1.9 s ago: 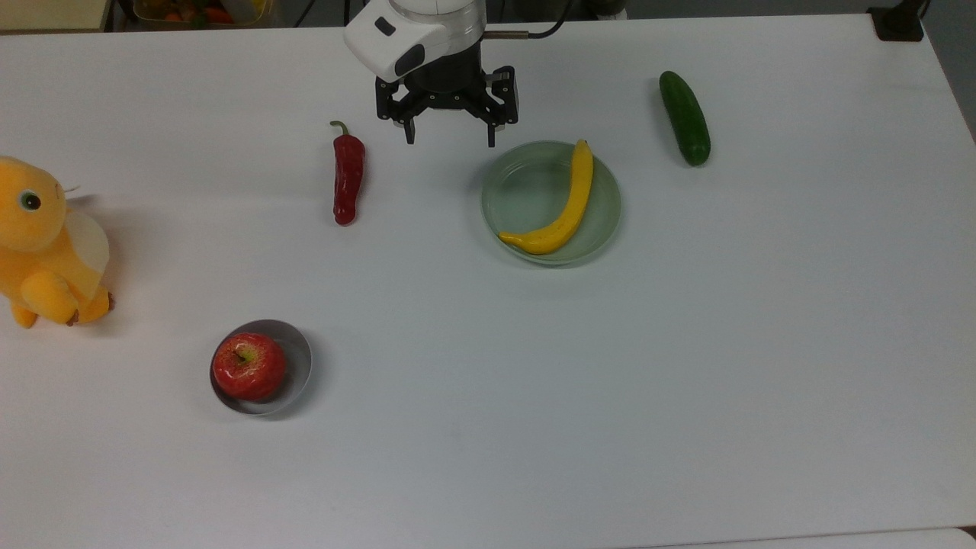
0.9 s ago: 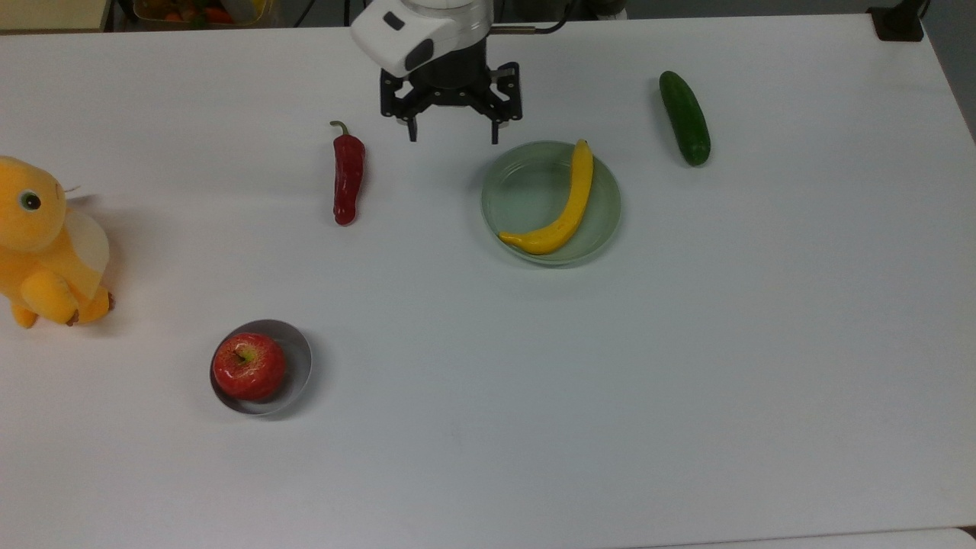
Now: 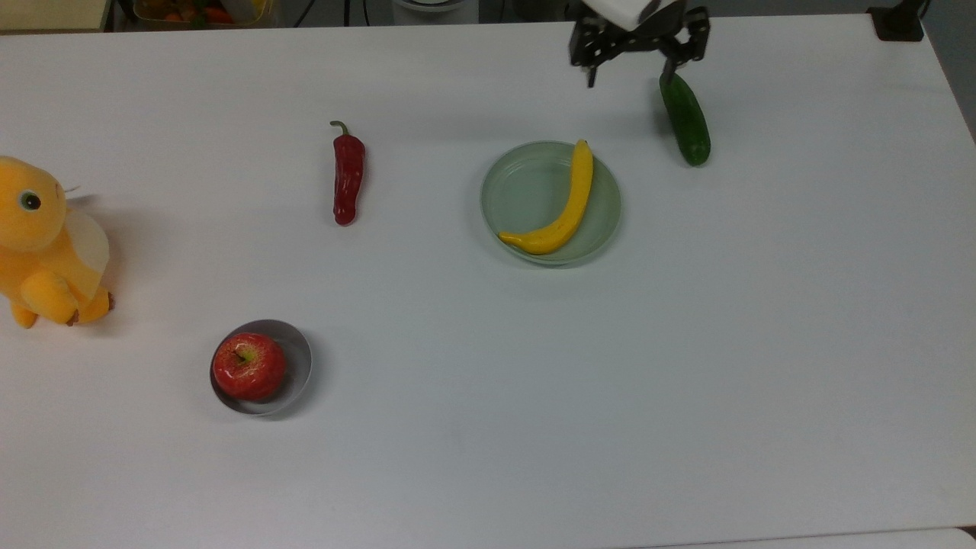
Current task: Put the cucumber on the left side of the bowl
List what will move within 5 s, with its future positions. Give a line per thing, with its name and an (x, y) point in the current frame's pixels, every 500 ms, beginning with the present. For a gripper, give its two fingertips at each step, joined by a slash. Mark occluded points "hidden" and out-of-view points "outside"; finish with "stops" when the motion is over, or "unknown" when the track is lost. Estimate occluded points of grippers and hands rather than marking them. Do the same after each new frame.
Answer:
green cucumber: (685, 117) (685, 117) (685, 117) (684, 118) (680, 120) (676, 128) (658, 151) (639, 164) (626, 170) (608, 175) (560, 194)
gripper: (595, 80)/(664, 78) (649, 66)/(714, 68) (670, 80)/(731, 80) (660, 105)/(718, 104) (664, 138)/(701, 137) (667, 145)/(697, 144) (646, 171)/(679, 173) (616, 186)/(652, 192) (604, 189)/(640, 195) (584, 195)/(620, 202) (534, 210)/(570, 217)

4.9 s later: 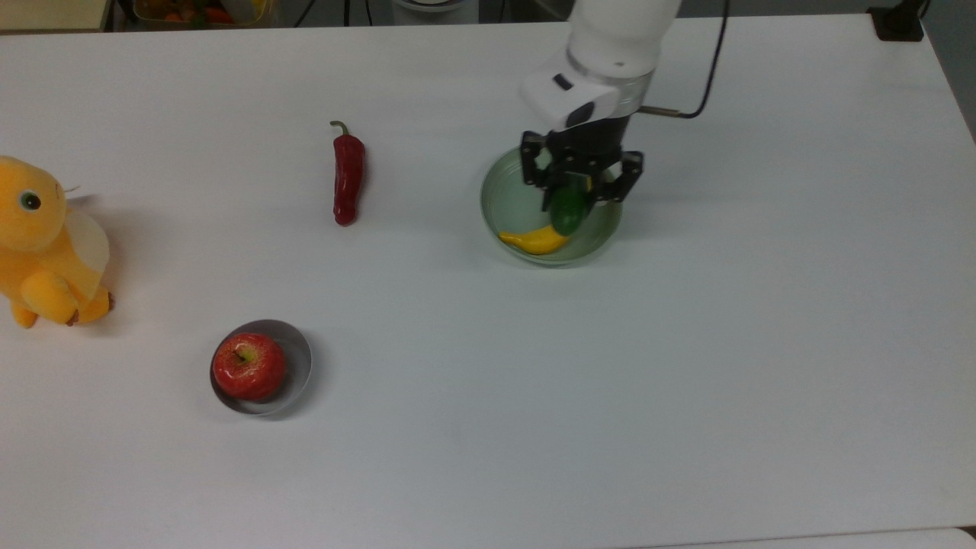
green cucumber: (570, 189) (489, 228) (417, 268) (384, 299) (362, 314) (339, 319) (332, 328) (344, 323) (343, 323) (340, 323) (332, 326)
gripper: (546, 206)/(582, 213) (458, 245)/(494, 253) (390, 289)/(427, 300) (351, 327)/(389, 335) (334, 338)/(371, 346) (312, 341)/(349, 349) (297, 332)/(368, 349) (299, 333)/(373, 350) (325, 273)/(399, 296) (362, 174)/(438, 197) (417, 117)/(494, 133)

